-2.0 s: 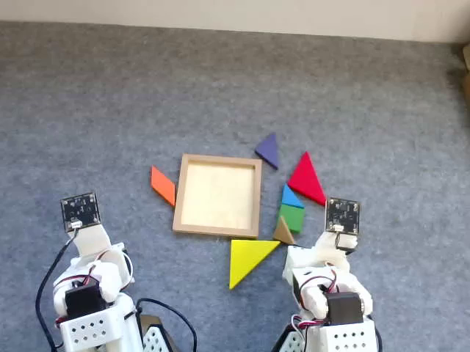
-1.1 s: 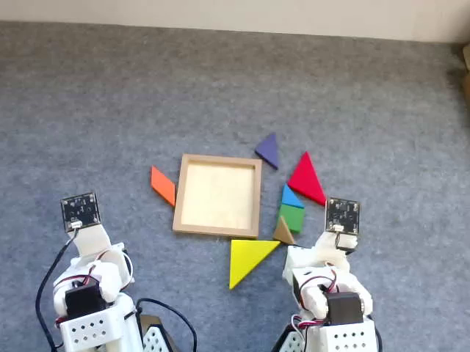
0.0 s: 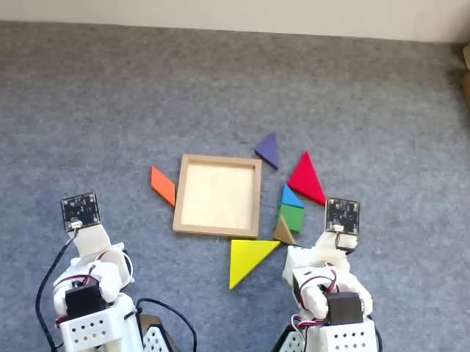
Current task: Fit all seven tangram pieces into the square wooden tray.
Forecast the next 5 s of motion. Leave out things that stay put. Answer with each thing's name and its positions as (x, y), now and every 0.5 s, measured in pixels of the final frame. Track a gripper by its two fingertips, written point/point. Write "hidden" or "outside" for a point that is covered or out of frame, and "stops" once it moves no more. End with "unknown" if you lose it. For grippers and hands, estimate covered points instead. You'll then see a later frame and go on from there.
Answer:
left gripper: (98, 250)/(106, 249) (98, 250)/(106, 249) (96, 251)/(103, 249) (93, 252)/(100, 250) (87, 255)/(94, 253) (100, 255)/(107, 253) (125, 249)/(133, 249) stops
right gripper: (314, 254)/(322, 256) (318, 254)/(326, 256) (327, 242)/(335, 244) (337, 226)/(346, 228) (336, 204)/(345, 205) (325, 181)/(334, 181) (325, 174)/(335, 174) (320, 172)/(333, 171) (307, 175)/(326, 171) (293, 177)/(319, 171) (291, 178)/(320, 172)

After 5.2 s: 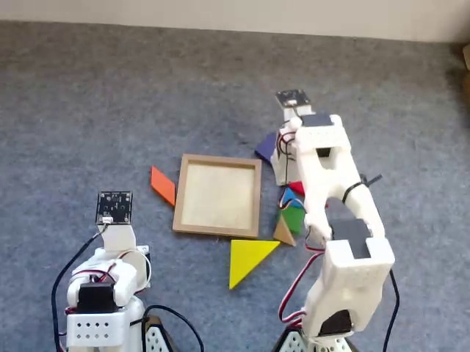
large red triangle: (307, 180) (307, 180) (308, 180) (309, 179) (309, 179) (309, 179) (307, 185) (304, 192) (305, 195) stops
small blue triangle: (290, 199) (290, 199) (289, 199) (288, 199) (287, 199) (287, 199) (282, 199) (275, 200) (274, 203) stops
right gripper: (293, 178)/(323, 173) (300, 185)/(330, 181) (297, 181)/(328, 178) (293, 177)/(325, 175) (292, 176)/(324, 174) (292, 176)/(324, 175) (293, 177)/(324, 178) (293, 181)/(324, 184) (289, 192)/(323, 191) (288, 198)/(322, 194) (288, 203)/(322, 197)

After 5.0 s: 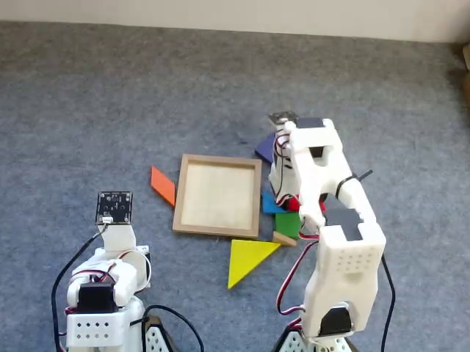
large red triangle: (306, 197) (307, 199) (312, 197) (313, 193) (294, 198) (260, 197) (239, 197) (238, 197) (238, 198) (243, 200) (249, 202)
small blue triangle: (271, 205) (269, 205) (269, 205) (269, 205) (269, 205) (269, 205) (269, 205) (269, 205) (270, 205) (275, 206) (280, 207)
square wooden tray: (218, 196) (218, 196) (218, 196) (218, 196) (218, 196) (218, 196) (218, 196) (218, 196) (218, 196) (224, 197) (229, 199)
right gripper: (288, 203)/(322, 197) (288, 207)/(323, 199) (292, 203)/(325, 194) (294, 195)/(324, 187) (276, 196)/(305, 190) (245, 191)/(274, 186) (222, 189)/(252, 191) (221, 188)/(250, 193) (221, 190)/(250, 195) (222, 196)/(253, 200) (224, 200)/(256, 201)

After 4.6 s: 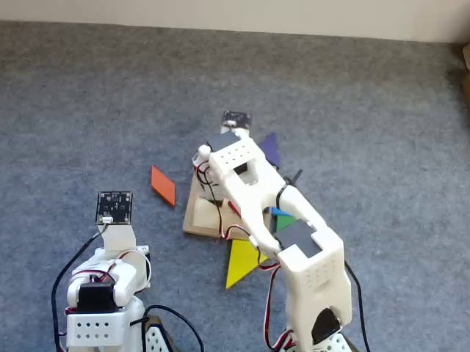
large yellow triangle: (247, 259) (247, 259) (247, 259) (247, 259) (247, 259) (246, 259) (246, 260) (246, 260) (246, 260) (255, 260) (278, 261)
right gripper: (224, 201)/(256, 205) (224, 199)/(256, 200) (235, 193)/(269, 198) (235, 194)/(270, 198) (232, 224)/(269, 219) (231, 249)/(270, 234) (229, 256)/(268, 238) (226, 247)/(265, 240) (231, 245)/(270, 245) (241, 254)/(280, 250) (263, 256)/(300, 246)

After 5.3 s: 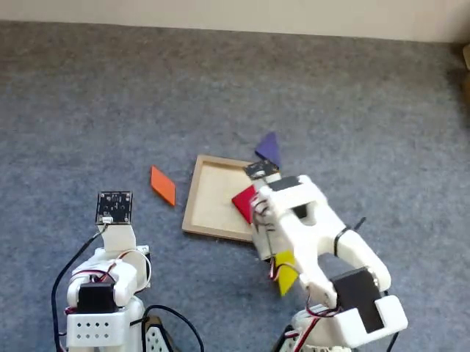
large yellow triangle: (292, 262) (297, 260) (297, 260) (300, 261) (307, 259) (314, 258) (318, 228) (322, 203) stops
small blue triangle: (281, 205) (281, 204) (281, 204) (281, 204) (281, 204) (281, 204) (282, 189) (283, 177) stops
green square: hidden hidden hidden hidden hidden (288, 224) (286, 209) (284, 197) stops
right gripper: (276, 257)/(312, 243) (288, 236)/(325, 232) (282, 246)/(320, 247) (283, 259)/(320, 259) (291, 259)/(326, 256) (298, 260)/(332, 254) (319, 236)/(350, 228) (336, 212)/(366, 206) (328, 194)/(360, 198) (306, 195)/(341, 198) (303, 199)/(339, 201)

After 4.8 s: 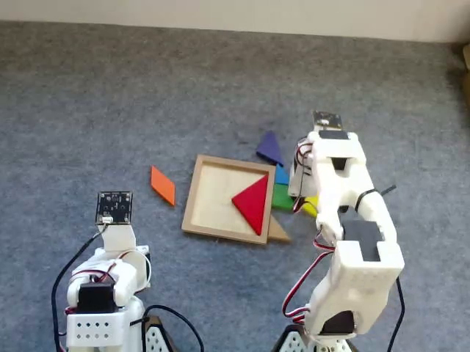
large yellow triangle: (322, 203) (322, 203) (322, 203) (322, 203) (322, 203) (322, 203) (322, 203) (323, 202) (325, 201) (325, 194) (297, 185)
right gripper: (303, 198)/(339, 202) (303, 201)/(339, 201) (302, 203)/(338, 201) (301, 204)/(337, 202) (300, 208)/(338, 205) (301, 208)/(338, 205) (302, 207)/(336, 203) (305, 203)/(337, 202) (308, 199)/(337, 201) (308, 195)/(337, 189) (280, 188)/(306, 173)

